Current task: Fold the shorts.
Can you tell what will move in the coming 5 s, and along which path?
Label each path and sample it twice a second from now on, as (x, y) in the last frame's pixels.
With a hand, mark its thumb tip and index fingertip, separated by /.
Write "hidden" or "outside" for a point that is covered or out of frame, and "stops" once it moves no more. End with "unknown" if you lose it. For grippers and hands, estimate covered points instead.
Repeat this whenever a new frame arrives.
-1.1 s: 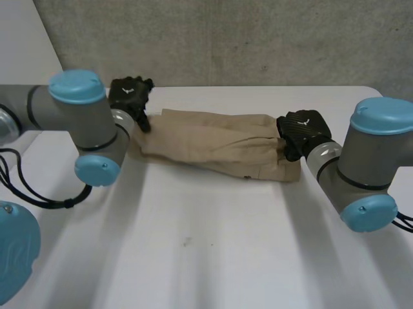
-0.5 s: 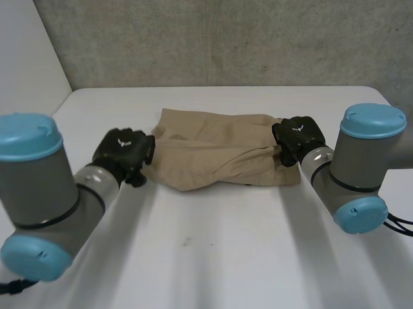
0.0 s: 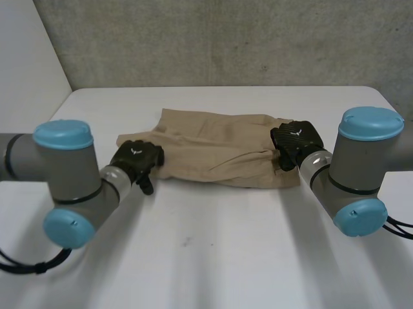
khaki shorts: (217, 150) (223, 147) (224, 149) (212, 195) (204, 217) (202, 187) (206, 177) (204, 178) (203, 176) (207, 178) (212, 180)
left black-gloved robot hand: (150, 192)/(161, 161) (165, 161)/(172, 140) (159, 162)/(168, 148) (126, 244)/(152, 219) (127, 246)/(157, 218) (153, 156)/(167, 132) (153, 160)/(166, 124) (132, 209)/(154, 161) (118, 205)/(130, 161) (128, 176)/(138, 121) (137, 147)/(146, 81)
right black-gloved robot hand: (285, 167)/(276, 145) (284, 171)/(274, 148) (287, 170)/(276, 147) (307, 218)/(290, 198) (310, 215)/(295, 196) (296, 158)/(283, 134) (291, 173)/(277, 138) (299, 213)/(281, 165) (296, 196)/(290, 179) (233, 199)/(224, 184) (170, 201)/(159, 190)

